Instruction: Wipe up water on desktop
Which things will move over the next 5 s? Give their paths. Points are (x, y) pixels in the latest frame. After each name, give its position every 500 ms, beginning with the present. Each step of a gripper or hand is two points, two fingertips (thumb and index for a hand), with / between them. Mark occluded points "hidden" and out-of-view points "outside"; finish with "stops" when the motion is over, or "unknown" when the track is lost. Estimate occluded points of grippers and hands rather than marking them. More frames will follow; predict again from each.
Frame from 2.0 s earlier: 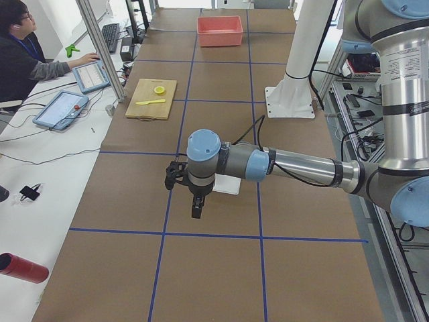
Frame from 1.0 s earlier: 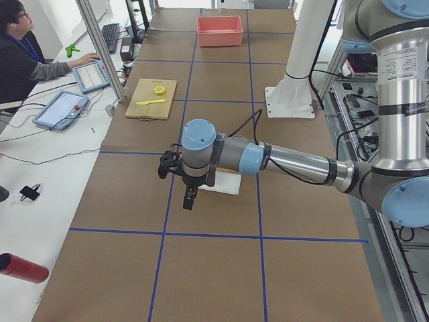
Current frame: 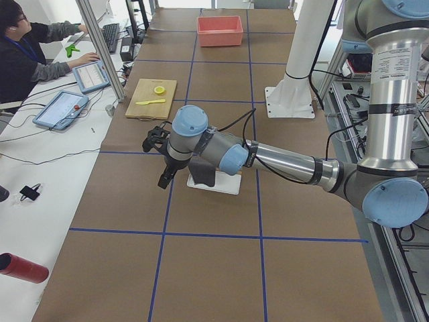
dark grey cloth: (202, 173) (202, 173) (202, 173) (202, 173) (202, 173) (198, 168) (194, 164) (188, 155) (175, 131) (181, 113) (187, 95)
hand on the left: (86, 34)/(91, 31) (96, 34)/(103, 31) (106, 34)/(115, 30) (106, 34)/(114, 30) (106, 34)/(114, 30) (104, 36)/(111, 33) (102, 38)/(108, 36) (100, 40)/(106, 38) (99, 40)/(105, 38) (88, 40)/(93, 37) (76, 40)/(81, 37)
robot's left gripper: (164, 185)/(177, 166) (173, 174)/(182, 154) (194, 174)/(200, 157) (200, 177)/(205, 164) (201, 173)/(204, 166) (202, 170)/(203, 167) (204, 163)/(204, 162) (189, 146)/(189, 145) (177, 122)/(177, 121) (178, 103)/(178, 102) (184, 84)/(184, 84)
robot's right gripper: outside outside outside outside outside outside outside outside (210, 2)/outside (205, 20)/(200, 15) (209, 45)/(201, 37)

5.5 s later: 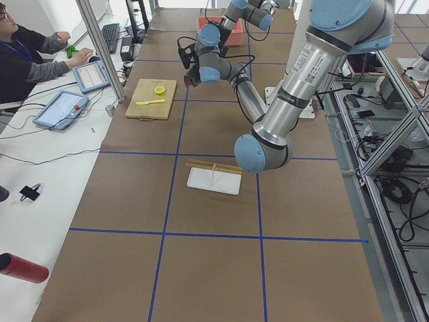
dark grey cloth: (192, 77) (197, 71) (202, 65) (206, 57) (209, 46) (206, 43) (198, 47) (201, 52) (207, 58) (214, 63) (215, 71)
hand on the right: (86, 52)/(93, 50) (61, 69)/(68, 69) (36, 85)/(43, 87) (23, 95)/(30, 97) stops
robot's left gripper: (196, 68)/(195, 67) (206, 56)/(206, 55) (210, 50)/(209, 50) (210, 51)/(210, 51) (210, 63)/(208, 57) (198, 92)/(196, 76) (183, 133)/(188, 116) (170, 182)/(179, 162) (172, 214)/(183, 192) (175, 234)/(185, 211) (177, 237)/(187, 213)
robot's right gripper: (215, 62)/(206, 53) (216, 65)/(207, 56) (216, 65)/(207, 56) (212, 62)/(209, 60) (208, 57)/(208, 57) (197, 46)/(196, 45) (191, 37)/(191, 37) (199, 40)/(199, 40) (214, 49)/(214, 49) (223, 56)/(223, 55) (224, 75)/(224, 75)

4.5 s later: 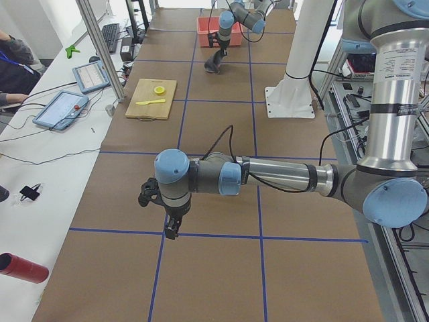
dark grey cloth: (214, 63) (216, 71) (217, 79) (219, 88) (225, 74) (224, 73) (222, 77) (220, 80) (223, 77) (225, 73) (222, 54)
robot's left gripper: (175, 234)/(185, 211) (178, 237)/(187, 213) (180, 238)/(189, 214) (182, 238)/(191, 215) (184, 240)/(193, 216) (190, 244)/(198, 219) stops
robot's right gripper: (223, 56)/(223, 56) (224, 76)/(224, 75) (220, 95)/(220, 95) (225, 91)/(225, 91) (228, 64)/(228, 64) (226, 43)/(226, 43) (224, 62)/(224, 62) (227, 85)/(227, 85) (229, 87)/(229, 87) (232, 70)/(232, 70) (228, 45)/(228, 45)

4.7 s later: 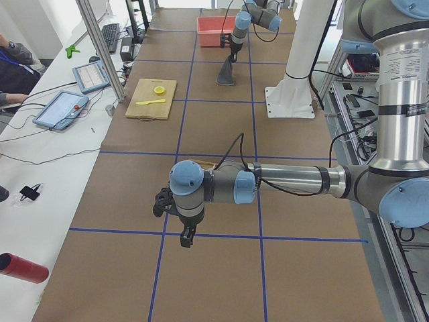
dark grey cloth: (226, 72) (220, 45) (215, 18) (224, 7) (228, 8) (230, 11) (230, 20) (229, 30) stops
hand on the left: outside outside outside (11, 34)/(16, 30) (11, 27)/(16, 22) (12, 19)/(15, 13) outside outside outside outside outside
robot's right gripper: (232, 63)/(232, 62) (226, 37)/(226, 36) (221, 8)/(221, 8) outside outside (235, 0)/outside (233, 3)/outside (232, 4)/outside (224, 5)/outside (219, 7)/outside (219, 7)/(218, 0)

